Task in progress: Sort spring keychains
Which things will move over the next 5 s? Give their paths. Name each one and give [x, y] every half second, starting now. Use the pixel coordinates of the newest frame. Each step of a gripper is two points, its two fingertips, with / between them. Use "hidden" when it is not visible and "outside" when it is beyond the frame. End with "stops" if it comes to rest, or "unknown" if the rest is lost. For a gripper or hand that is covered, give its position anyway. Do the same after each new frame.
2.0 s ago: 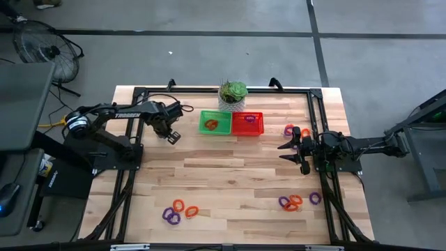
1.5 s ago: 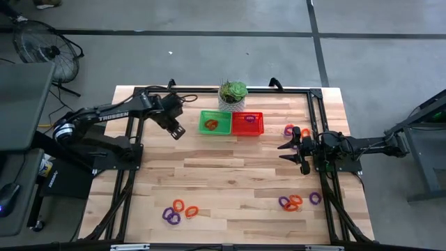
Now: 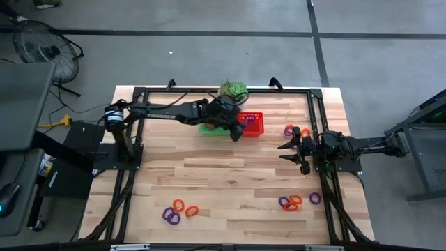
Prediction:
robot's left gripper: [245, 126]/[245, 126] [248, 121]/[248, 121] [248, 118]/[249, 119] [246, 117]/[251, 122] [241, 123]/[245, 129] [227, 129]/[230, 136] [206, 139]/[209, 147] [177, 163]/[180, 170] [165, 179]/[169, 186] [163, 191]/[166, 197] [169, 198]/[171, 205]

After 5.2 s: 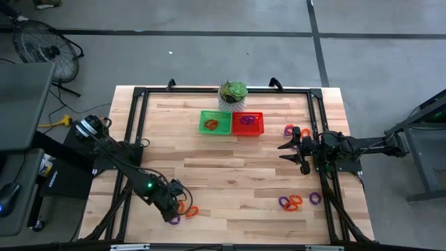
orange spring keychain: [178, 206] hidden hidden hidden hidden hidden [183, 167] [193, 138] [210, 122] [214, 117] [214, 119]
robot's left gripper: [171, 199]/[173, 206] [176, 197]/[178, 205] [177, 197]/[178, 205] [178, 198]/[179, 203] [180, 199]/[180, 199] [176, 187]/[176, 187] [178, 168]/[178, 168] [188, 135]/[188, 135] [207, 115]/[207, 115] stops

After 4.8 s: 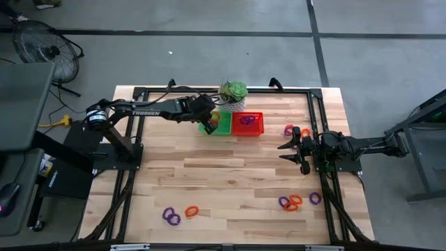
robot's left gripper: [211, 114]/[211, 114] [211, 118]/[212, 119] [210, 117]/[213, 120] [208, 119]/[211, 123] [199, 130]/[199, 130] [182, 159]/[182, 159] [175, 185]/[175, 185] [178, 202]/[178, 202] [183, 203]/[183, 203] [187, 209]/[187, 209] [188, 205]/[188, 212]

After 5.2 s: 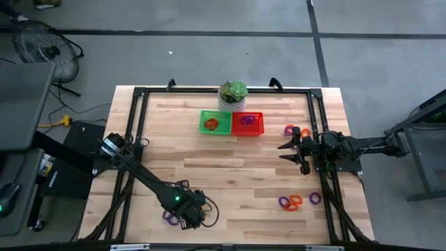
orange spring keychain: hidden hidden hidden hidden hidden hidden hidden [209, 135] [213, 125] stops
robot's left gripper: [189, 202]/[190, 210] [188, 200]/[189, 208] [189, 201]/[189, 207] [189, 204]/[189, 204] [189, 192]/[189, 192] [191, 167]/[191, 167] [200, 151]/[200, 151] [210, 125]/[210, 125] [210, 116]/[210, 117] [212, 119]/[212, 119] [211, 119]/[213, 120]

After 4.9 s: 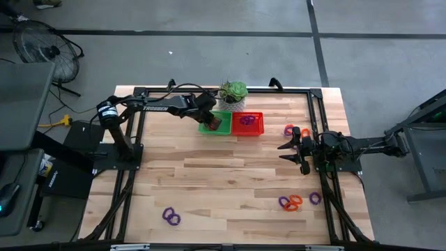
robot's left gripper: [212, 119]/[213, 119] [211, 119]/[215, 122] [205, 116]/[206, 118] [189, 139]/[189, 139] [169, 167]/[169, 167] [160, 180]/[160, 180] [162, 191]/[162, 191] [167, 207]/[167, 207] [172, 211]/[172, 211] [176, 211]/[171, 220] [179, 210]/[174, 219]

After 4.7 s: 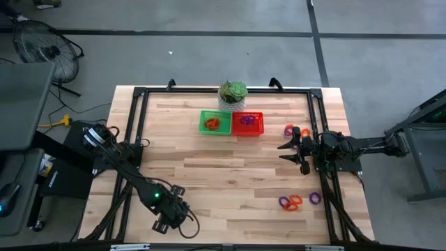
purple spring keychain: hidden hidden hidden hidden hidden hidden [213, 172] [232, 141] [246, 124] stops
robot's left gripper: [178, 210]/[173, 219] [181, 210]/[176, 219] [181, 210]/[178, 214] [180, 212]/[179, 212] [184, 209]/[184, 210] [195, 189]/[195, 190] [212, 172]/[212, 173] [235, 134]/[235, 134] [248, 118]/[248, 118] stops

